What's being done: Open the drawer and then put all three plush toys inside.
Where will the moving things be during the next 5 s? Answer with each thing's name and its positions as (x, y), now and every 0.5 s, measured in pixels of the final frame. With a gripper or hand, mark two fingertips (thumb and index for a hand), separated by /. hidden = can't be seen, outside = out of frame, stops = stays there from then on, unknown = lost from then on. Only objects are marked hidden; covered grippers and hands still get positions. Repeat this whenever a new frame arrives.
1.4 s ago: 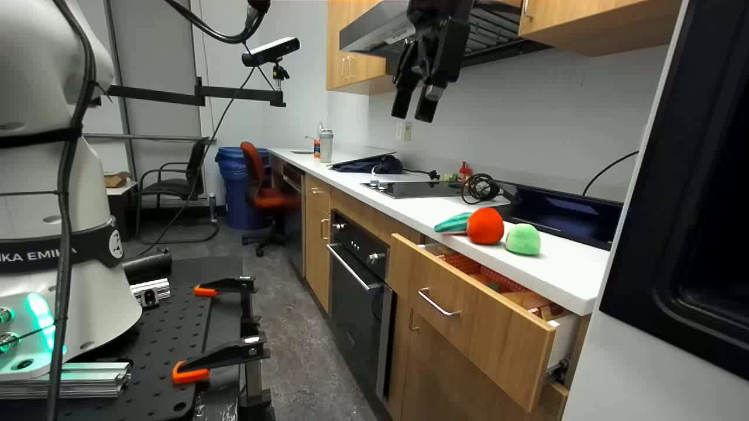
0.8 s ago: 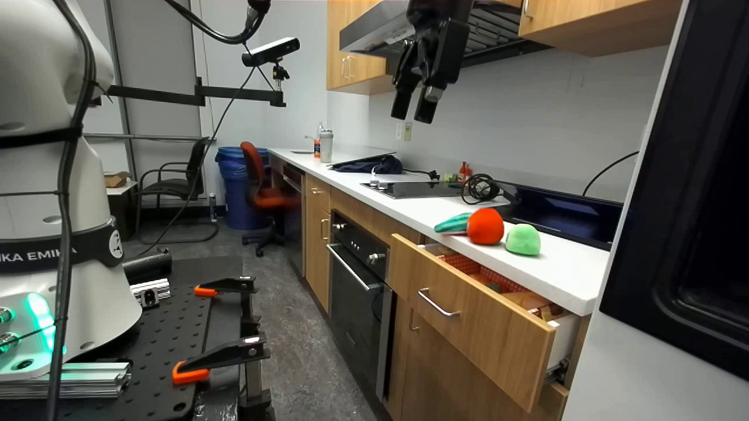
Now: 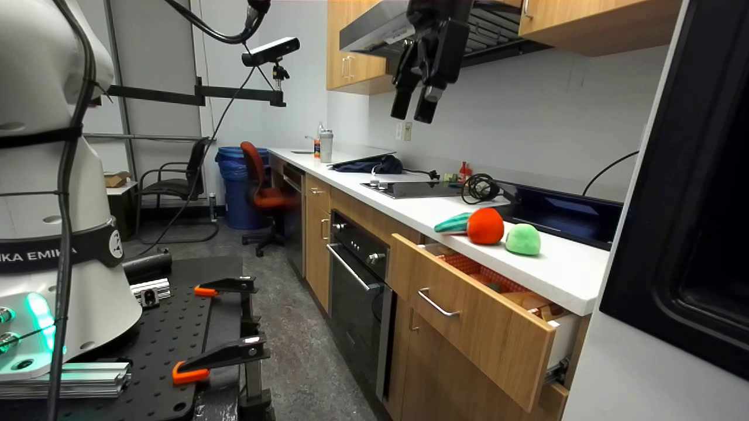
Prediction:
human hand: outside outside outside (80, 107)/(93, 108) (95, 114)/(114, 117) (106, 126)/(124, 129) (114, 138)/(132, 140) (117, 149)/(134, 150) (123, 153)/(143, 154) (119, 163)/(138, 164) (119, 171)/(137, 171)
gripper: (423, 121)/(400, 119) (414, 137)/(392, 132) (402, 173)/(379, 165) (416, 201)/(389, 191) (437, 219)/(407, 210) (455, 229)/(428, 221) (461, 238)/(452, 235) (465, 251)/(465, 251) (470, 261)/(469, 261) (475, 267)/(475, 267) (475, 276)/(474, 276)

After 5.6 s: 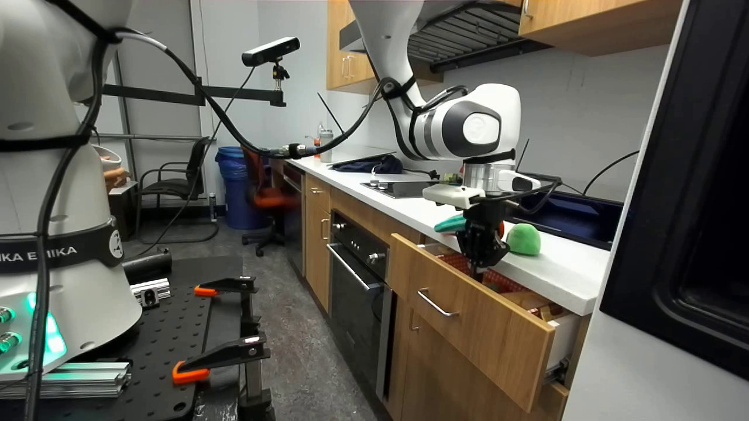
wooden drawer: (481, 309) (475, 310) (468, 313) (465, 314) (462, 315) (459, 316) stops
human hand: (111, 170)/(126, 172) (98, 160)/(108, 165) outside outside outside outside outside (91, 130)/(101, 133) (103, 114)/(119, 118) (116, 105)/(133, 109) (125, 100)/(141, 104)
gripper: (476, 283)/(476, 283) (470, 291)/(470, 291) (463, 295)/(462, 295) (458, 297)/(458, 297) (456, 298)/(455, 298) (448, 299)/(448, 299) (446, 300)/(446, 299) (448, 289)/(448, 289) (460, 259)/(460, 259) (479, 231)/(479, 231) (490, 212)/(489, 212)

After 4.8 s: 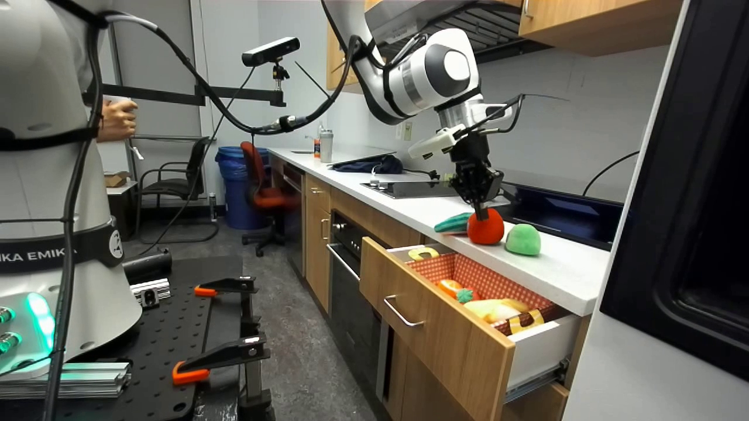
red plush apple: (486, 227) (486, 227) (486, 227) (486, 227) (486, 227) (485, 228) (483, 231) (480, 236) (472, 254) (449, 296) (447, 297)
human hand: (122, 101)/(138, 105) (130, 99)/(146, 103) (139, 101)/(154, 106) (147, 114)/(161, 117) (142, 118)/(157, 122) (123, 129)/(140, 134) (108, 127)/(124, 131) (97, 124)/(110, 128) (95, 121)/(107, 126) (98, 116)/(112, 121) (114, 110)/(130, 115)
gripper: (484, 219)/(483, 219) (495, 206)/(495, 206) (497, 196)/(497, 196) (498, 199)/(498, 199) (497, 206)/(497, 206) (495, 210)/(495, 210) (494, 213)/(493, 213) (489, 233)/(489, 233) (479, 253)/(479, 253) (477, 253)/(476, 253) (486, 241)/(486, 241)

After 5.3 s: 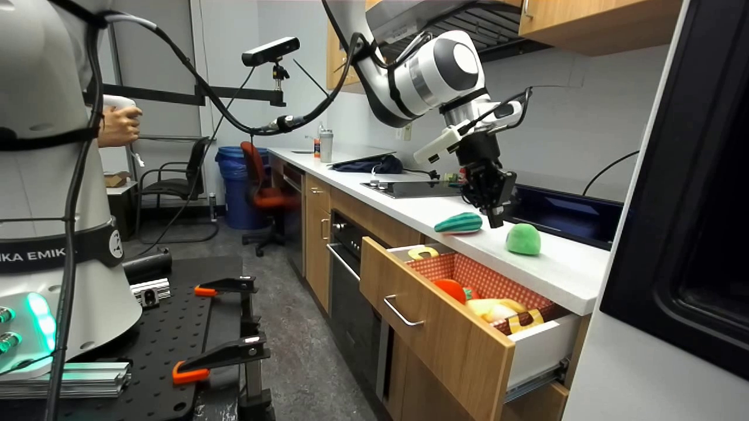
green plush pear: (523, 240) (523, 240) (523, 240) (523, 240) (523, 240) (523, 240) (521, 239) (512, 239) (499, 253) (481, 303) (470, 302)
human hand: (125, 106)/(143, 111) (141, 111)/(157, 115) (155, 119)/(170, 123) (168, 130)/(182, 134) (173, 141)/(187, 145) (165, 140)/(180, 145) (139, 133)/(156, 138) (119, 128)/(136, 133) (104, 124)/(118, 130) outside outside
gripper: (498, 227)/(497, 227) (508, 208)/(507, 208) (510, 205)/(510, 205) (514, 203)/(513, 203) (527, 208)/(527, 208) (556, 228)/(556, 228) (550, 234)/(549, 234) (524, 237)/(524, 237) (510, 242)/(510, 242) (497, 257)/(497, 257) (484, 257)/(484, 257)

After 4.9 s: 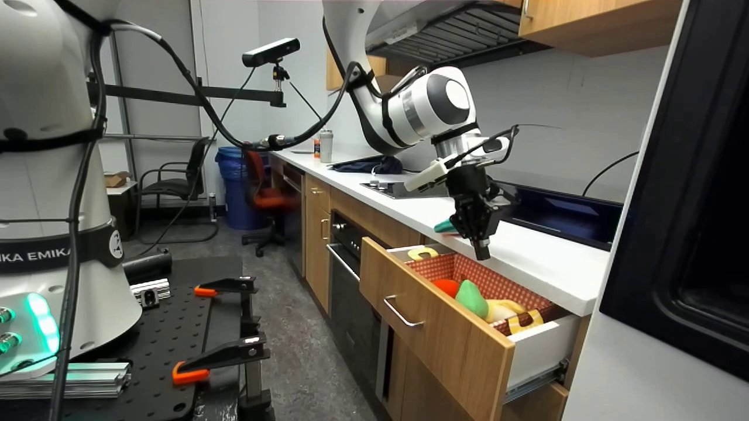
plush watermelon slice: (459, 223) (459, 223) (459, 223) (459, 223) (459, 223) (459, 223) (459, 223) (459, 223) (459, 223) (465, 225) (473, 230)
human hand: outside outside (104, 95)/(115, 98) (112, 95)/(128, 100) (122, 96)/(138, 101) (124, 96)/(140, 102) (129, 98)/(147, 102) (141, 105)/(158, 107) (145, 107)/(159, 111) (134, 110)/(150, 114) (119, 113)/(137, 118)
gripper: (485, 258)/(485, 258) (483, 246)/(483, 246) (479, 227)/(479, 227) (474, 212)/(474, 212) (469, 200)/(469, 200) (453, 199)/(452, 199) (457, 199)/(442, 198) (468, 202)/(444, 200) (472, 212)/(454, 210) (474, 214)/(470, 213) (482, 221)/(481, 221)

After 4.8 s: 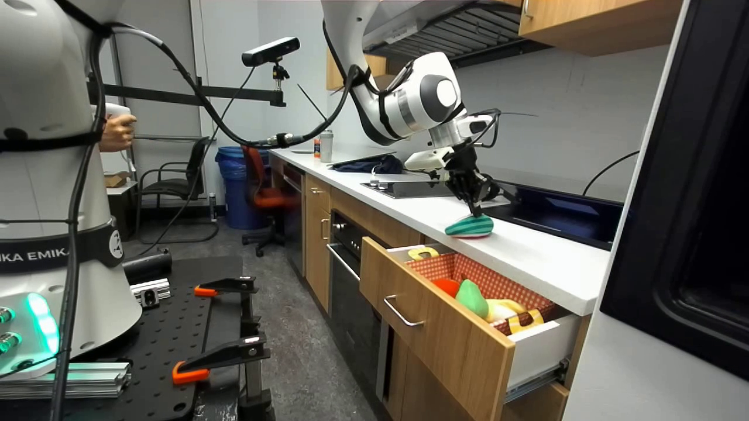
plush watermelon slice: (470, 227) (476, 235) (461, 259) (449, 270) (439, 271) stops
human hand: (119, 113)/(137, 118) outside outside outside outside outside (99, 101)/(115, 103) (99, 103)/(114, 105) outside outside outside
gripper: (478, 214)/(477, 214) (485, 238)/(485, 237) (474, 259)/(473, 259) (466, 263)/(465, 263) (467, 263)/(453, 262) (471, 255)/(444, 254) (466, 239)/(439, 238) (471, 225)/(445, 225) (471, 234)/(455, 233) (464, 244)/(463, 243) (454, 256)/(453, 256)

